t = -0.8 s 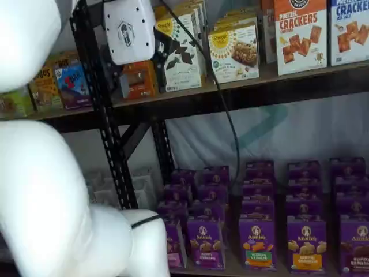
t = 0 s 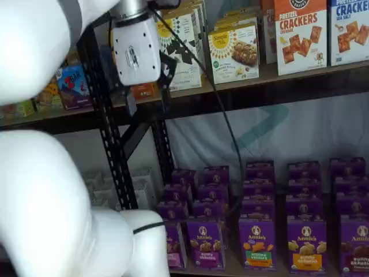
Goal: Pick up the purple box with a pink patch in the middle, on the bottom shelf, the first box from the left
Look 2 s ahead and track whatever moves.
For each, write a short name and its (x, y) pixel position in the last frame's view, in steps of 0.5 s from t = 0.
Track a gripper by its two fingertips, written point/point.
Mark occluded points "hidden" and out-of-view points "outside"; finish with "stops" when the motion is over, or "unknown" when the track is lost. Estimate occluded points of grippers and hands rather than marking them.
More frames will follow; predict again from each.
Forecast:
gripper: (134, 110)/(165, 107) (144, 147)/(174, 148) (154, 198)/(181, 199) (162, 223)/(188, 225) (168, 234)/(192, 236)

